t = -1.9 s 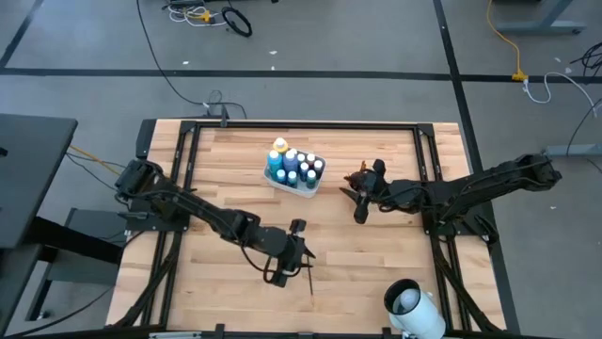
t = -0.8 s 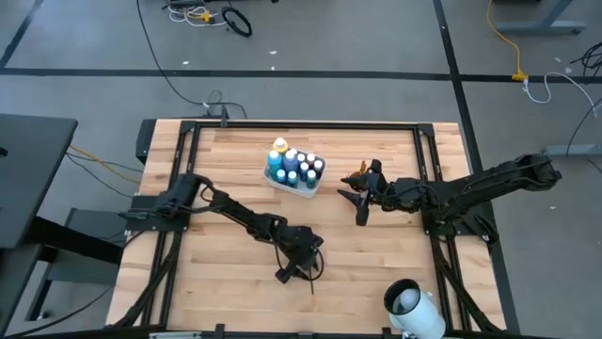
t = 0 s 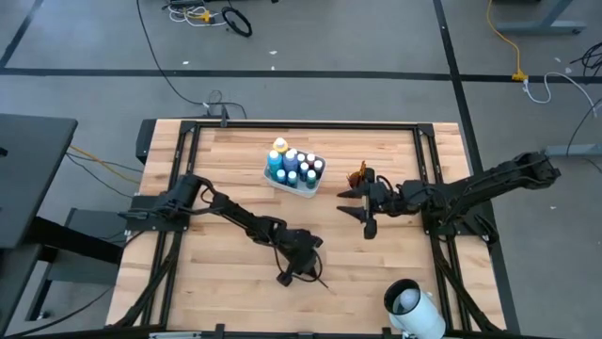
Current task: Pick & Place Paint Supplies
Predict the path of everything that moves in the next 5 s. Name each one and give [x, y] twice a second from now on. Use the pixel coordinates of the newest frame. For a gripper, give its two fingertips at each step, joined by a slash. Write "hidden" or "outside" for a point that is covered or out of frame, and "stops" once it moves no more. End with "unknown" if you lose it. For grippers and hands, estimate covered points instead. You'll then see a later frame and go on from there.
thin dark paintbrush: [319, 280] [325, 280] [330, 281] [329, 276] [331, 263] [338, 252] [343, 245] stops
robot's left gripper: [312, 273]/[311, 274] [321, 271]/[318, 276] [325, 272]/[323, 276] [326, 275]/[326, 275] [325, 268]/[325, 268] [331, 251]/[331, 251] [332, 238]/[331, 242] [331, 223]/[330, 231] stops
robot's right gripper: [337, 207]/[337, 195] [338, 212]/[338, 200] [338, 211]/[338, 200] [341, 224]/[338, 212] [349, 244]/[344, 233] [357, 245]/[356, 235] [360, 253]/[359, 243] [364, 253]/[363, 243] [370, 244]/[370, 242] [371, 243]/[371, 238] [374, 244]/[372, 238]

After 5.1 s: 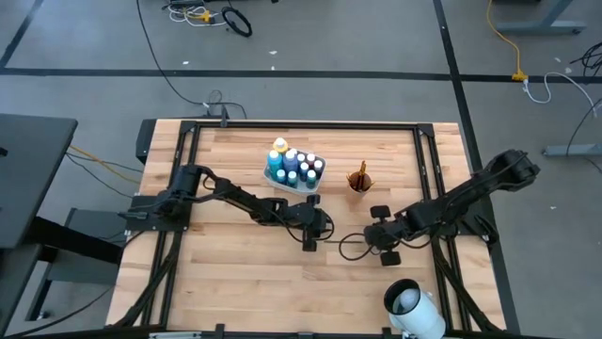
thin dark paintbrush: [346, 242] [346, 244] [346, 244] [346, 244] [348, 239] [354, 219] [360, 199] [366, 179] [369, 169] hidden hidden
robot's left gripper: [331, 223]/[330, 230] [331, 223]/[330, 230] [331, 223]/[331, 230] [331, 223]/[331, 230] [331, 223]/[331, 230] [332, 208]/[332, 216] [303, 180]/[306, 188] [297, 185]/[299, 193] stops
robot's right gripper: [375, 244]/[374, 239] [378, 241]/[378, 241] [378, 247]/[377, 239] [372, 245]/[371, 237] [371, 241]/[371, 241] [372, 236]/[372, 236] [385, 190]/[385, 190] [388, 163]/[388, 163] [390, 155]/[390, 155] [365, 166]/[364, 166] [357, 177]/[355, 176]

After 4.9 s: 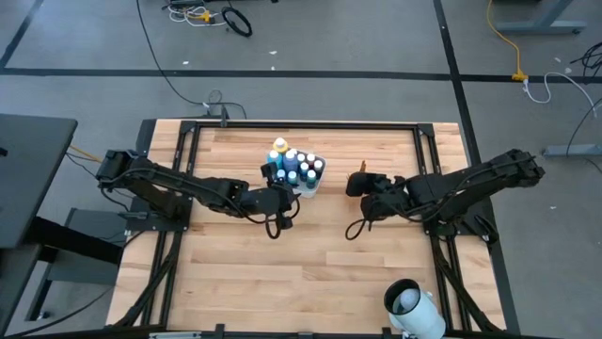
robot's left gripper: [298, 185]/[300, 193] [299, 193]/[300, 202] [264, 194]/[266, 204] [240, 198]/[240, 207] [236, 188]/[237, 196] [228, 178]/[229, 186] [226, 177]/[228, 184] [230, 183]/[231, 191] [231, 187]/[231, 195] stops
robot's right gripper: [360, 174]/[358, 173] [329, 203]/[328, 201] [332, 224]/[332, 222] [355, 217]/[355, 216] [370, 202]/[370, 202] [375, 202]/[375, 202] [383, 199]/[383, 199] [386, 200]/[386, 199] [386, 200]/[386, 199] [383, 202]/[383, 201] [379, 205]/[379, 204]

